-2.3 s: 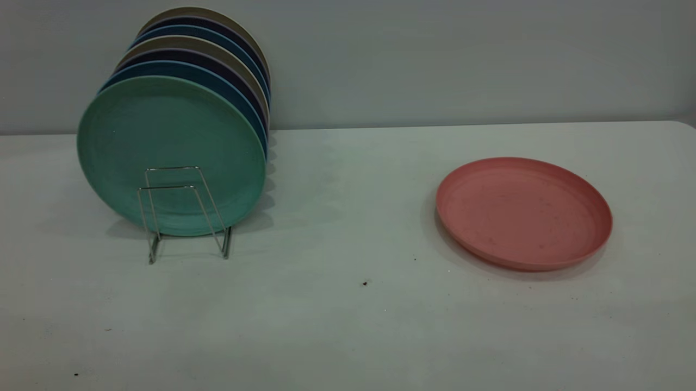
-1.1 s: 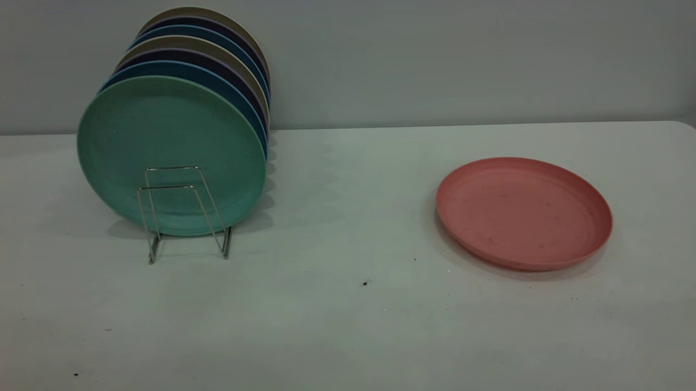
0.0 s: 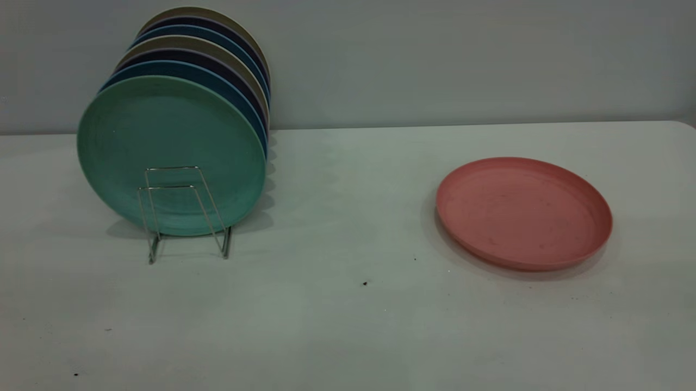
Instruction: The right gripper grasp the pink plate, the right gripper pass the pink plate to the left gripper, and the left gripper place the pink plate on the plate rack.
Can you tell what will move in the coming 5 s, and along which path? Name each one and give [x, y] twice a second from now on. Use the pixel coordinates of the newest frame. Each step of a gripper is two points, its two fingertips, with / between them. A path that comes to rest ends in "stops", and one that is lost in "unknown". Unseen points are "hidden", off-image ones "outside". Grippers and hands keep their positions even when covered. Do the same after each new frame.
pink plate: [524, 213] [524, 213] [524, 213] [524, 213] [524, 213] [524, 213] [518, 215] [505, 210] [454, 185] [375, 194] [281, 198]
robot's left gripper: outside outside/[33, 104] [62, 104]/[93, 88] [63, 98]/[94, 83] [63, 96]/[94, 81] [63, 96]/[94, 81] [66, 100]/[96, 85] [67, 102]/[97, 86] [117, 130]/[144, 108] [170, 155]/[193, 131] [178, 166]/[200, 142]
robot's right gripper: outside [681, 87]/outside [639, 115]/[662, 125] [636, 157]/[654, 170] [617, 193]/[634, 205] [599, 201]/[618, 211] [584, 212]/[597, 219] [571, 218]/[571, 218] [539, 177]/[540, 177] [447, 183]/[447, 183] [368, 186]/[368, 187]

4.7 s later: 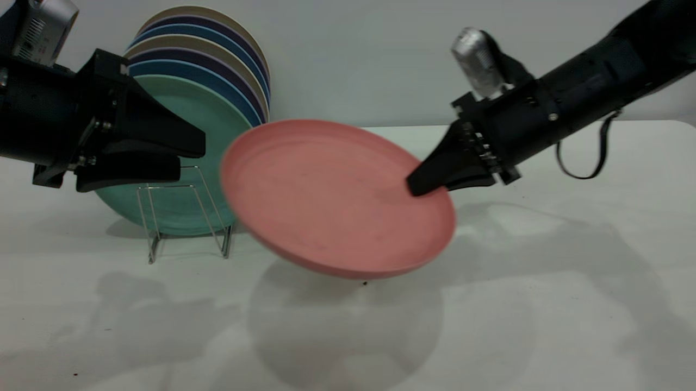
pink plate: [338, 199] [262, 201] [229, 220] [195, 221] [142, 176] [102, 135] [105, 90] [118, 81] [130, 90] [137, 114] [144, 136]
robot's left gripper: [177, 168]/[199, 145] [182, 163]/[199, 144] [182, 162]/[187, 158] [176, 154]/[181, 155] [156, 69]/[157, 76] [119, 50]/[119, 57] outside/[129, 6] outside/[136, 3] [158, 15]/[158, 23] [164, 35]/[163, 43] [172, 65]/[171, 73]
robot's right gripper: [416, 186]/[417, 186] [338, 184]/[339, 185] [341, 164]/[349, 176] [439, 120]/[456, 159] [510, 194]/[528, 215] [586, 210]/[615, 220] [610, 202]/[642, 208] stops

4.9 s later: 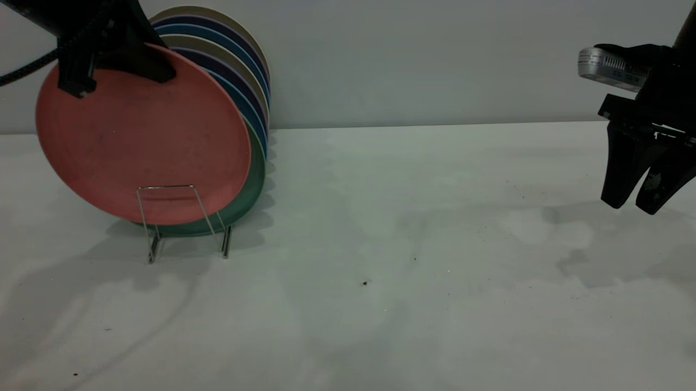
pink plate: [144, 134] [149, 148] [154, 163] [160, 178] [164, 174] stops
robot's left gripper: [171, 64]/[170, 71] [174, 66]/[172, 79] [173, 62]/[173, 84] [145, 98]/[146, 120] [139, 89]/[144, 116] [98, 17]/[123, 37] outside outside outside outside outside
robot's right gripper: [612, 201]/[644, 207] [612, 201]/[644, 207] [612, 201]/[645, 207] [617, 203]/[650, 208] [617, 203]/[650, 209] [617, 202]/[651, 207] [673, 110]/outside outside outside outside outside

